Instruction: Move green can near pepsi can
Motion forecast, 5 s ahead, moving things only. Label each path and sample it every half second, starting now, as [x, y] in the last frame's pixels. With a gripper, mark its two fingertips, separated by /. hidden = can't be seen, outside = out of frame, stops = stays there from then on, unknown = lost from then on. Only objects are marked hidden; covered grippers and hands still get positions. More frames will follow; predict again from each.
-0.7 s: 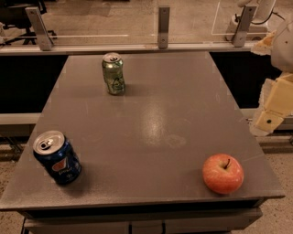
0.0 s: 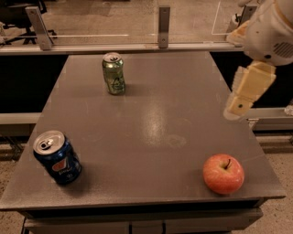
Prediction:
green soda can: [114, 74] [114, 74] [114, 74] [114, 74] [114, 74] [113, 74] [110, 76] [107, 77] [98, 83] [91, 92] [90, 101]
robot gripper: [230, 116]/[228, 38] [188, 98]/[193, 33] [146, 80]/[158, 28] [114, 70]/[131, 29] [102, 78]/[117, 44] [94, 81]/[107, 55] [93, 78]/[103, 57] [93, 74]/[99, 59] [85, 78]/[91, 62] [77, 88]/[84, 68] [75, 101]/[82, 75]

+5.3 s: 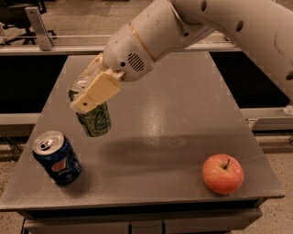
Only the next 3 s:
green soda can: [90, 107] [97, 115] [99, 126] [92, 132] [86, 138] stops
robot gripper: [73, 108]/[80, 80] [83, 119]/[84, 89] [87, 134]/[85, 102] [82, 140]/[78, 108] [76, 145]/[72, 114] [78, 150]/[72, 112] [84, 161]/[72, 106]

